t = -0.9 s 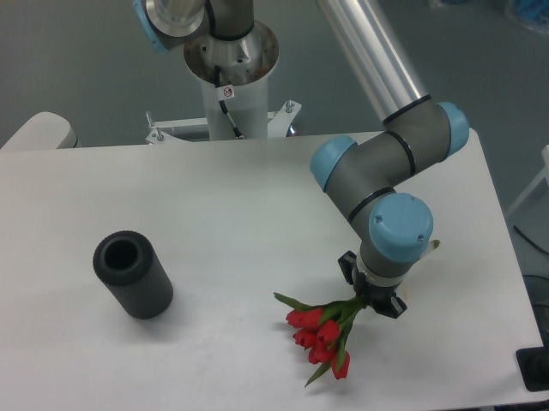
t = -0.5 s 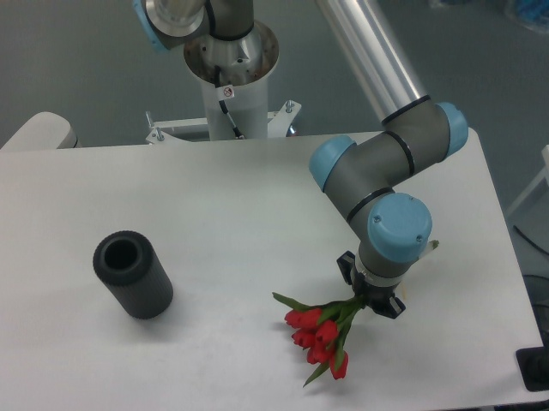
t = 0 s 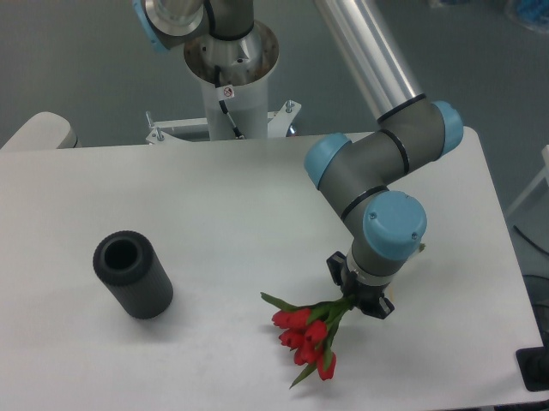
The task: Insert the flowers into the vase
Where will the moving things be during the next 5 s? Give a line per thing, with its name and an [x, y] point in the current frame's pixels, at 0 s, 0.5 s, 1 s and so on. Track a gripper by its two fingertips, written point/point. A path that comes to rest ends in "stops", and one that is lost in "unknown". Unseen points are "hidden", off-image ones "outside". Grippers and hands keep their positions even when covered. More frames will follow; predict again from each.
red tulip bouquet: [323, 327] [273, 324] [214, 312] [149, 265] [82, 197] [62, 183] [57, 183] [58, 201] [68, 217] [82, 233] [107, 247]
gripper: [352, 302]/[348, 299] [314, 301]/[312, 299] [243, 296]/[243, 295] [177, 270]/[177, 270] [103, 225]/[103, 225] [77, 210]/[76, 208] [80, 216]/[78, 213] [80, 232]/[77, 226] [85, 245]/[82, 235] [102, 259]/[96, 241] [131, 272]/[112, 224]

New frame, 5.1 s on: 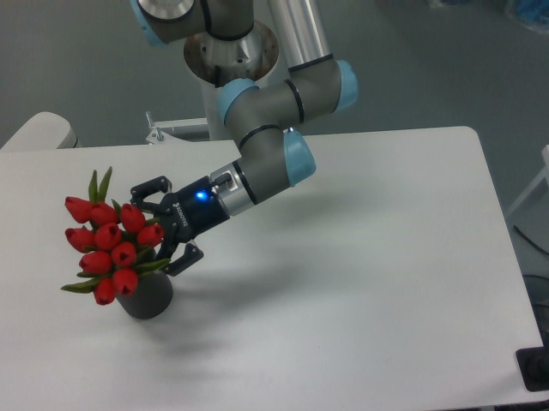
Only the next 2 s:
gripper: [135, 272]/[115, 224] [175, 270]/[148, 224] [243, 291]/[209, 248] [347, 297]/[308, 265] [397, 315]/[358, 280]

